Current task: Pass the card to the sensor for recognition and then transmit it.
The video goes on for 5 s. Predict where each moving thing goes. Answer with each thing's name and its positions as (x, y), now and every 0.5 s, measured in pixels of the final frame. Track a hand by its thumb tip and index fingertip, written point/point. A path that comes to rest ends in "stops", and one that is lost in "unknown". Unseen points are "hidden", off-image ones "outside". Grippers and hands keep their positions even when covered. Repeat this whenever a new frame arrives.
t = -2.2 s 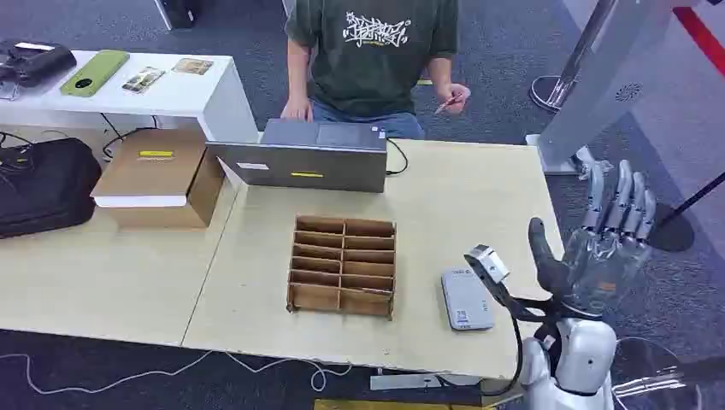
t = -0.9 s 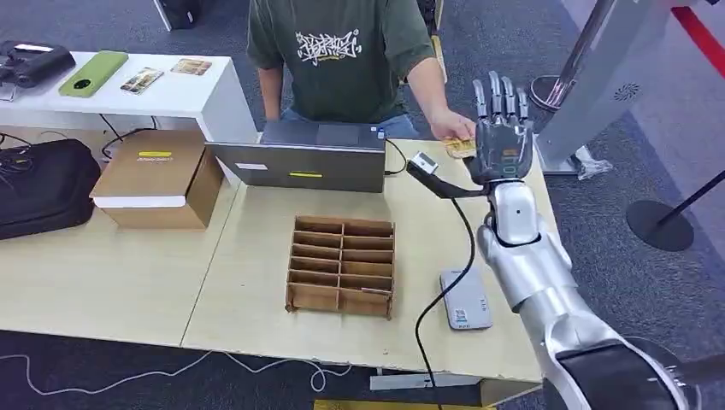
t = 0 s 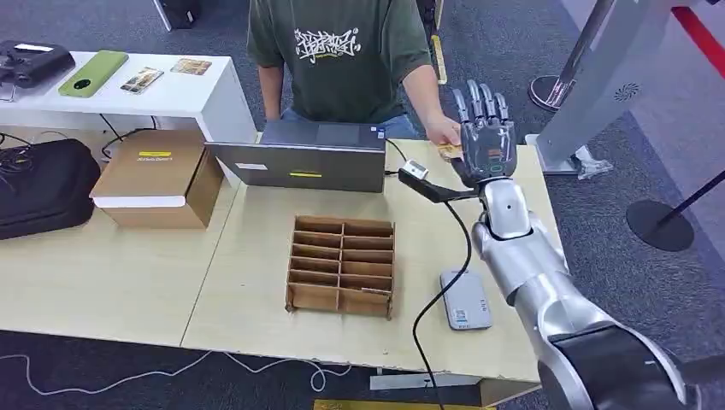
brown printed card: (457, 151) (463, 131) (465, 134) (479, 145) (486, 198) (492, 251) (488, 272) (479, 275) (484, 287) (486, 296) (481, 299)
robot hand: (455, 160)/(457, 91) (462, 138)/(460, 122) (464, 142)/(466, 126) (484, 148)/(496, 138) (490, 202)/(503, 192) (497, 256)/(509, 245) (491, 278)/(504, 267) (481, 281)/(494, 269) (487, 292)/(499, 280) (490, 300)/(502, 287) (484, 304)/(498, 291)
human hand on the right: (455, 142)/(464, 140) (455, 131)/(463, 135) (456, 134)/(462, 139) (416, 156)/(419, 163) (412, 155)/(416, 162) (409, 153)/(413, 160) stops

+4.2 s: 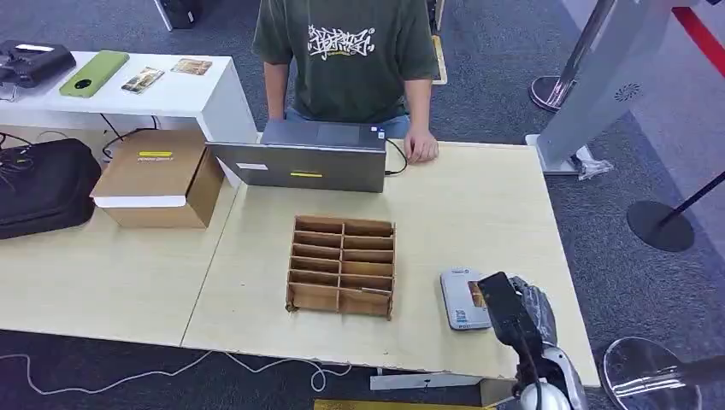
brown printed card: (489, 293) (484, 297) (479, 301) (467, 299) (461, 296) (538, 227) (561, 215) (520, 158) (482, 113) (462, 111) (437, 94)
robot hand: (493, 298)/(505, 285) (488, 302)/(501, 289) (482, 305)/(496, 292) (471, 304)/(485, 290) (466, 300)/(479, 287) (536, 231)/(553, 224) (558, 221)/(579, 215) (517, 167)/(532, 155) (480, 123)/(490, 108) (462, 126)/(470, 100) (454, 145)/(472, 82)
human hand on the right: (407, 154)/(411, 161) (406, 154)/(411, 161) (406, 154)/(410, 161) (406, 154)/(410, 161) (406, 154)/(410, 161) (413, 151)/(418, 159) (464, 116)/(460, 126) (477, 111)/(471, 122) (483, 107)/(475, 119) (463, 107)/(457, 115) (437, 86)/(437, 102)

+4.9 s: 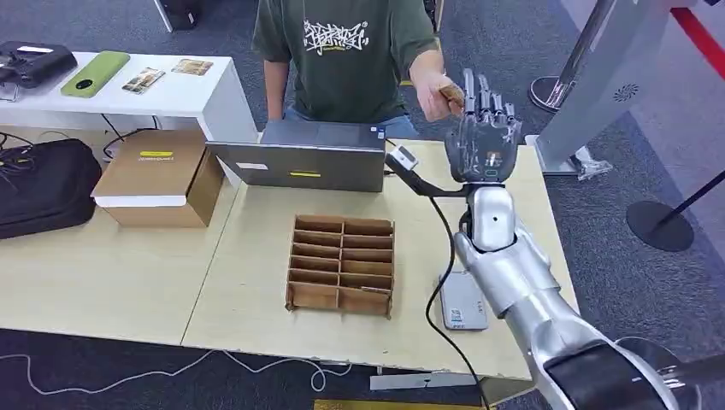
brown printed card: (454, 96) (367, 87) (280, 78) (193, 69) stops
robot hand: (451, 135)/(468, 71) (467, 188)/(486, 124) (483, 242)/(505, 177) (500, 296)/(523, 230) (438, 336)/(442, 266) (415, 345)/(415, 274) (387, 310)/(399, 241) (371, 294)/(387, 227) (365, 297)/(378, 229) (364, 303)/(375, 235) (366, 310)/(376, 243)
human hand on the right: (453, 89)/(452, 105) (373, 72)/(375, 87) (292, 54)/(298, 69) (212, 36)/(221, 51) (338, 104)/(343, 114) (383, 132)/(388, 140) stops

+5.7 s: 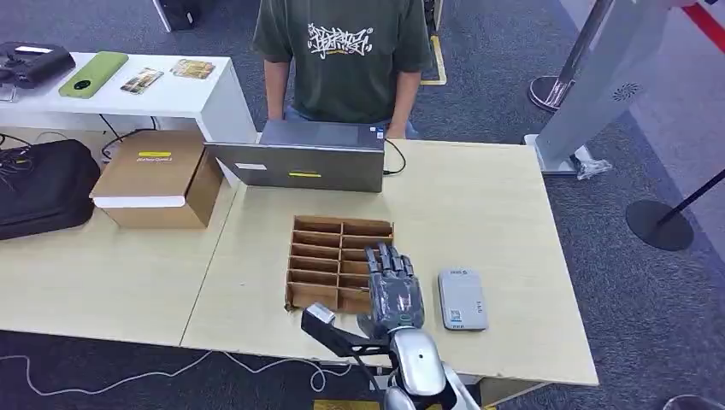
beige printed card: (376, 294) (376, 294) (376, 294) (376, 294) (376, 294) (376, 294) (376, 294) (375, 295) (375, 294) (386, 281) (398, 268)
wooden card organizer: (341, 266) (341, 266) (341, 266) (341, 266) (341, 266) (341, 266) (341, 266) (341, 269) (342, 279) stops
robot hand: (361, 317)/(368, 249) (362, 323)/(368, 259) (365, 318)/(370, 255) (367, 317)/(375, 252) (370, 316)/(379, 250) (370, 318)/(378, 252) (369, 317)/(376, 258) (372, 305)/(375, 270) (377, 297)/(380, 276) (392, 283)/(395, 262) (407, 269)/(410, 248)

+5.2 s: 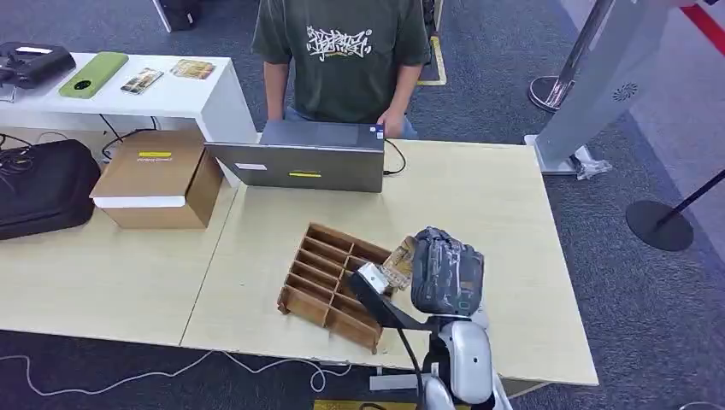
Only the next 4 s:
beige printed card: (402, 263) (446, 228) (490, 193) (516, 160) (475, 132) (434, 104) (336, 86) (224, 71) (194, 75)
robot hand: (413, 263)/(416, 242) (464, 229)/(466, 211) (515, 195)/(517, 180) (545, 163)/(548, 149) (494, 138)/(499, 119) (443, 114)/(450, 89) (428, 112)/(445, 65) (421, 116)/(450, 43) (425, 97)/(455, 18)
human hand on the right: (379, 122)/(384, 136) (391, 129)/(395, 142) (402, 136)/(405, 147) (412, 139)/(415, 149) (414, 126)/(420, 134) (416, 114)/(425, 120) (337, 90)/(340, 98) (237, 63)/(233, 75) (239, 66)/(248, 74)

